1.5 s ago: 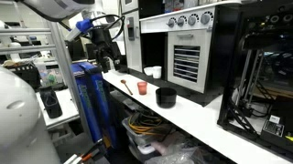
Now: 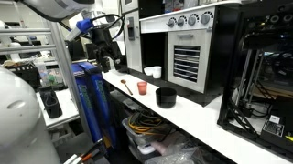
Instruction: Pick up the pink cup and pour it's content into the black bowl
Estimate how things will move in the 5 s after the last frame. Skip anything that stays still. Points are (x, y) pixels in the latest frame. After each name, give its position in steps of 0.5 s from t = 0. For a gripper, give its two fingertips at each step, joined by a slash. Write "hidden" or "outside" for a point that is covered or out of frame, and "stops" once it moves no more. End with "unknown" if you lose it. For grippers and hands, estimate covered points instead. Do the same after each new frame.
gripper: (119, 69)/(108, 72) (133, 60)/(119, 64) (134, 59)/(120, 64) (136, 59)/(123, 65) (136, 65)/(124, 70) (138, 67)/(126, 72) (138, 67)/(126, 72) (138, 67)/(126, 72) (140, 66)/(129, 71) (140, 69)/(129, 75) (141, 75)/(131, 80)

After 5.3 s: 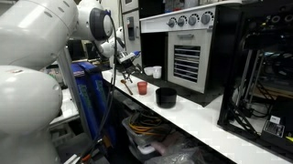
gripper: (142, 77)/(132, 82) (142, 79)/(133, 84) (144, 82)/(136, 87) (144, 84)/(136, 89) (146, 83)/(137, 88) (148, 82)/(140, 88) (148, 84)/(140, 89) stops

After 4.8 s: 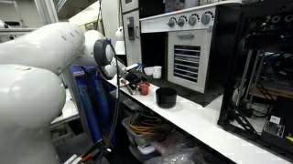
pink cup: (144, 88) (144, 87) (144, 86) (144, 83) (144, 77) (143, 71) (146, 71) (149, 73) (153, 76) (156, 79) (157, 79)
gripper: (149, 86)/(141, 90) (149, 87)/(143, 91) (149, 86)/(143, 90) (149, 80)/(143, 84) (149, 71)/(142, 75) (148, 68)/(141, 72) (153, 71)/(144, 75) (156, 75)/(147, 78) (159, 77)/(150, 80) (162, 80)/(153, 84) (163, 81)/(154, 85)

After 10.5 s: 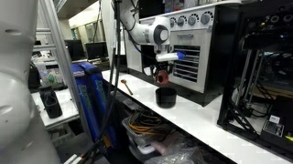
gripper: (166, 80)/(157, 81) (164, 80)/(155, 82) (160, 80)/(152, 81) (159, 80)/(151, 82) (159, 81)/(151, 82) (159, 80)/(151, 82) (160, 80)/(152, 82) (159, 80)/(151, 82) (159, 79)/(150, 81) (161, 80)/(152, 82) (162, 80)/(154, 82)

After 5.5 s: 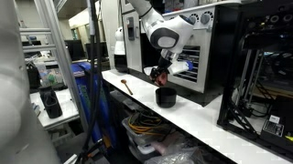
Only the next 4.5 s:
pink cup: (160, 78) (159, 78) (159, 78) (159, 78) (159, 78) (159, 78) (159, 79) (158, 78) (157, 74) (157, 72)
gripper: (162, 79)/(154, 82) (162, 79)/(154, 82) (161, 78)/(153, 82) (161, 78)/(153, 82) (162, 79)/(154, 82) (162, 79)/(154, 82) (162, 79)/(154, 83) (161, 77)/(153, 81) (160, 74)/(151, 77) (160, 72)/(151, 74)

